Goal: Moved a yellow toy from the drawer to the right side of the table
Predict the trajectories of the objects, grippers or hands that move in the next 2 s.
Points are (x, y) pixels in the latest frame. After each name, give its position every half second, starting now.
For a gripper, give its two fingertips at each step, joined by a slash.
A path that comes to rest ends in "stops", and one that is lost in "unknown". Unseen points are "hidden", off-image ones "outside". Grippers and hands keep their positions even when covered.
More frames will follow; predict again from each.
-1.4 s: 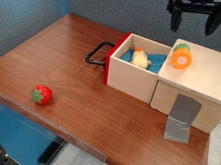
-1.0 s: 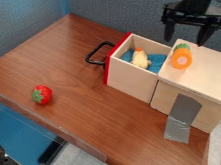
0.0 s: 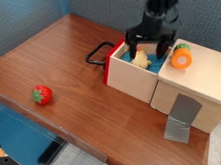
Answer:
yellow plush duck: (140, 59) (139, 59) (140, 57) (120, 72) (99, 86)
black robot gripper: (133, 59)/(159, 58) (129, 64)/(150, 67) (135, 64)/(144, 64) (114, 77)/(125, 78) (94, 91)/(105, 91)

